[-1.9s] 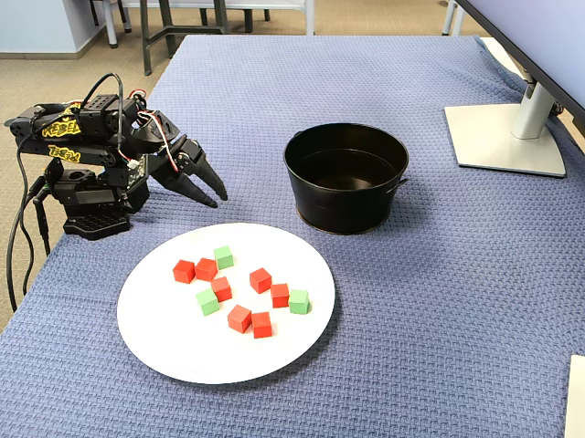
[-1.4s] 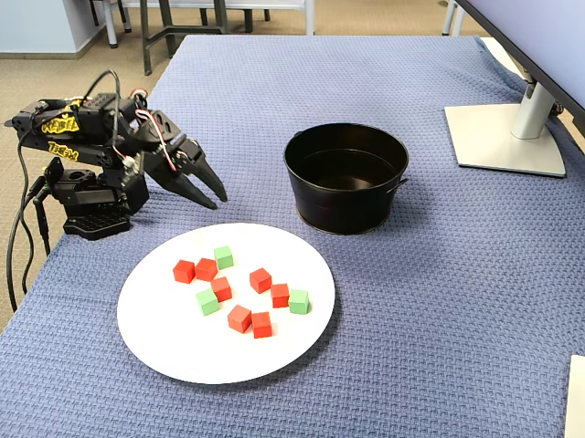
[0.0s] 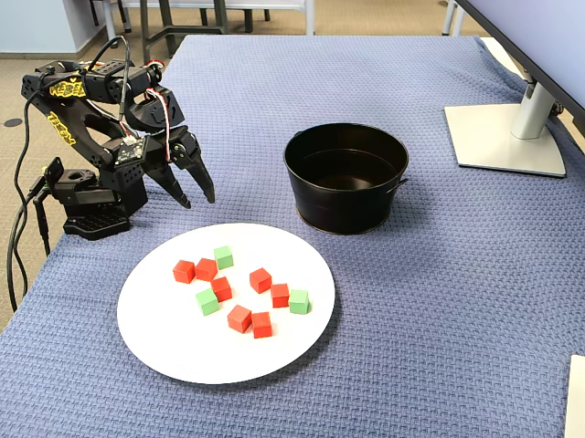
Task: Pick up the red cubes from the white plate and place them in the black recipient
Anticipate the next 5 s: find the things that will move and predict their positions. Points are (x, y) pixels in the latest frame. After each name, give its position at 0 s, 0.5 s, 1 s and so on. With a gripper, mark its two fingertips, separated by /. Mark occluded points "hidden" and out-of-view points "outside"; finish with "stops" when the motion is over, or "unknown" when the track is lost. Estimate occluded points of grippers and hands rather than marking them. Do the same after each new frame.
red cube: (184, 271) (184, 271) (184, 271) (184, 272) (182, 272) (188, 252) (238, 205) (311, 155) hidden hidden hidden
gripper: (194, 210)/(204, 208) (177, 243)/(188, 242) (175, 264)/(186, 265) (182, 270)/(194, 271) (177, 274)/(190, 275) (178, 274)/(181, 275) (224, 192)/(227, 191) (310, 152)/(313, 151) (290, 156)/(312, 147) (215, 245)/(232, 243) (209, 266)/(229, 262)

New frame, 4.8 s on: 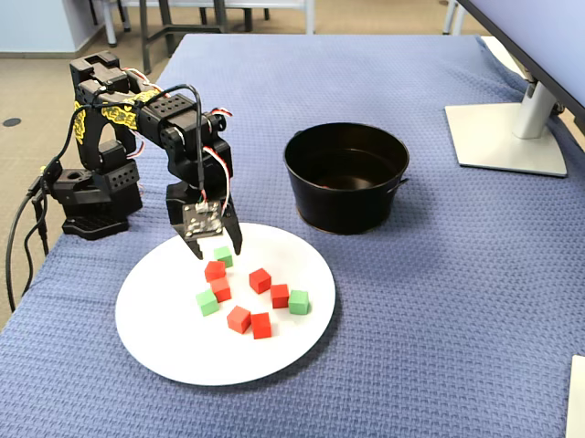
red cube: (216, 271) (216, 271) (215, 271) (210, 271) (237, 230) (314, 157) (349, 193) hidden hidden hidden hidden
gripper: (208, 262)/(226, 260) (203, 279)/(223, 278) (204, 277)/(223, 277) (203, 273)/(211, 273) (229, 241)/(232, 240) (311, 159)/(313, 157) (310, 152)/(335, 138) (231, 258)/(259, 256) (219, 285)/(246, 288) (220, 280)/(245, 282) (215, 285)/(232, 287)

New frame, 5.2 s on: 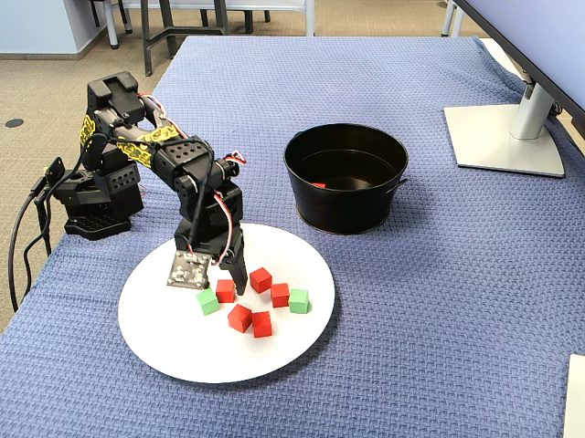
red cube: (225, 292) (224, 279) (288, 187) (339, 150) (349, 177) stops
red cube: (261, 280) (261, 280) (261, 280) (261, 280) (261, 280) (261, 280) (261, 280) (257, 282) (254, 281) (288, 198) (325, 182)
gripper: (212, 294)/(229, 296) (218, 291)/(221, 291) (286, 175)/(289, 174) (332, 127)/(353, 111) (287, 196)/(315, 186) (244, 234)/(268, 224) (233, 279)/(255, 270) (245, 290)/(261, 285) (245, 290)/(248, 289) (283, 208)/(286, 207) (313, 122)/(316, 120)

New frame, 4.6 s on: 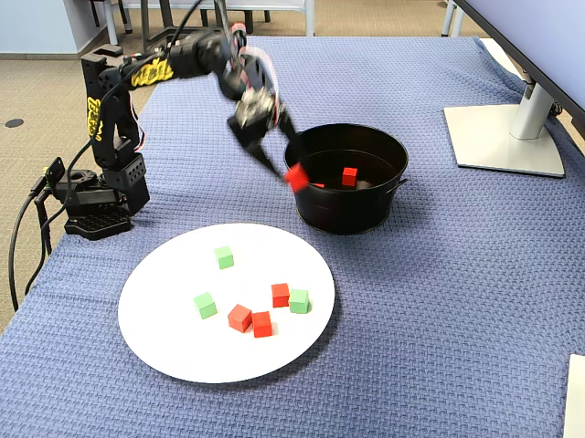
red cube: (296, 178) (333, 183) (369, 189) stops
red cube: (280, 296) (280, 296) (280, 296) (280, 296) (280, 296) (280, 296) (279, 296) (270, 293) (287, 214) (326, 169) (346, 178)
gripper: (293, 181)/(296, 180) (315, 127)/(327, 117) (278, 202)/(296, 196) (262, 270)/(277, 269) (266, 282)/(282, 282) (272, 285)/(287, 285) (268, 291)/(280, 291) (264, 295)/(268, 295) (282, 229)/(285, 229) (325, 127)/(328, 125) (321, 150)/(345, 136)

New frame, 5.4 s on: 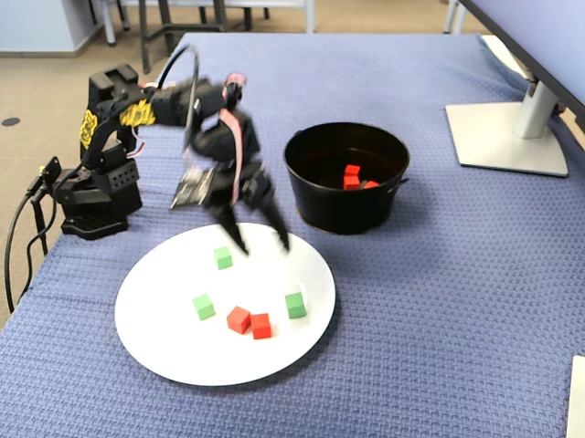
red cube: (239, 320) (239, 320) (239, 320) (239, 320) (234, 320) (227, 318) (272, 230) (314, 144) hidden hidden hidden
gripper: (256, 256)/(278, 254) (230, 306)/(251, 309) (232, 308)/(252, 311) (236, 309)/(255, 312) (226, 318)/(242, 321) (226, 316)/(229, 317) (281, 222)/(284, 221) (320, 145)/(322, 143) (304, 165)/(327, 154) (221, 290)/(243, 288) (223, 323)/(246, 317)

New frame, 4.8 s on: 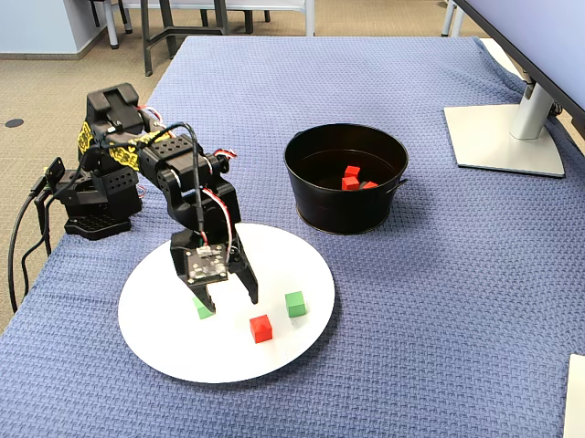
red cube: (352, 173) (352, 173) (352, 173) (352, 173) (352, 173) (358, 177) (363, 180) stops
red cube: (261, 328) (261, 328) (261, 328) (254, 333) (258, 227) (296, 202) (327, 183) (327, 186) (327, 189) stops
gripper: (219, 314)/(242, 310) (233, 333)/(255, 328) (246, 337)/(265, 333) (249, 336)/(253, 336) (249, 245)/(252, 244) (331, 131)/(333, 129) (310, 131)/(332, 117) (253, 201)/(273, 196) (219, 216)/(238, 213) (204, 204)/(220, 199) (193, 197)/(208, 191)

